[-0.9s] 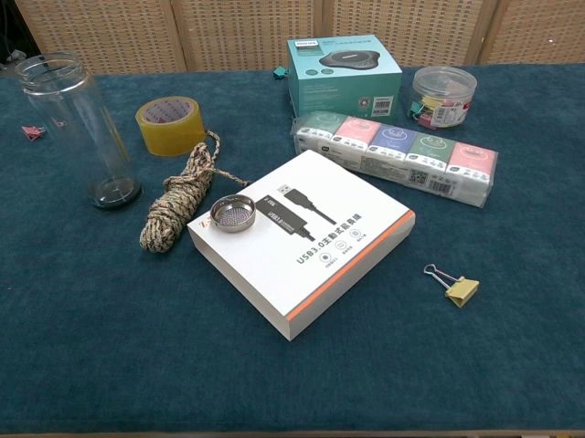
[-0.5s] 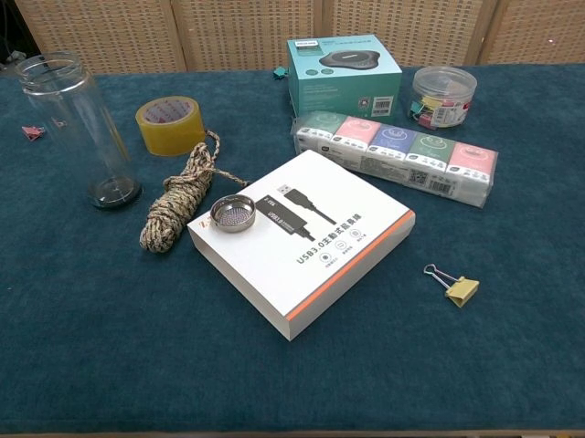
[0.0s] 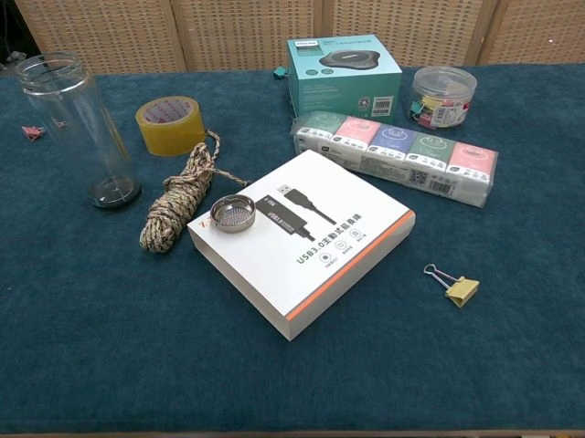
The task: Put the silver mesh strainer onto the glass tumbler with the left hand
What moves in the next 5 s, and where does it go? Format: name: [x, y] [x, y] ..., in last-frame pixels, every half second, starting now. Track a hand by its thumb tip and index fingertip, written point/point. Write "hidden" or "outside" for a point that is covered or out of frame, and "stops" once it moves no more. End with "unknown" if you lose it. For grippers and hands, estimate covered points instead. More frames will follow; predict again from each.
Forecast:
silver mesh strainer: [233, 214] [233, 214] [233, 214] [233, 214] [233, 214] [233, 214] [233, 215] [233, 205] [239, 134] [152, 10] [64, 15]
left robot hand: outside [185, 178]/[235, 124] [201, 191]/[243, 147] [215, 203]/[246, 175] [219, 207]/[243, 191] [220, 207]/[239, 196] [223, 204]/[234, 201] [229, 192]/[236, 193] [231, 116]/[239, 122] [134, 0]/[146, 0] [45, 4]/[58, 3]

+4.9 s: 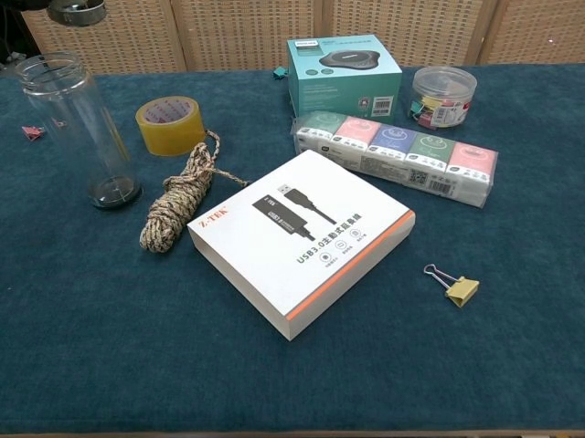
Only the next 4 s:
silver mesh strainer: [77, 10] [15, 36] [23, 54] [40, 57] [49, 64] [53, 76] [55, 81] stops
left robot hand: [57, 0]/[71, 0] [0, 18]/[6, 14] [6, 34]/[20, 38] [27, 38]/[38, 43] [41, 46]/[54, 51] [42, 52]/[52, 24] outside outside outside

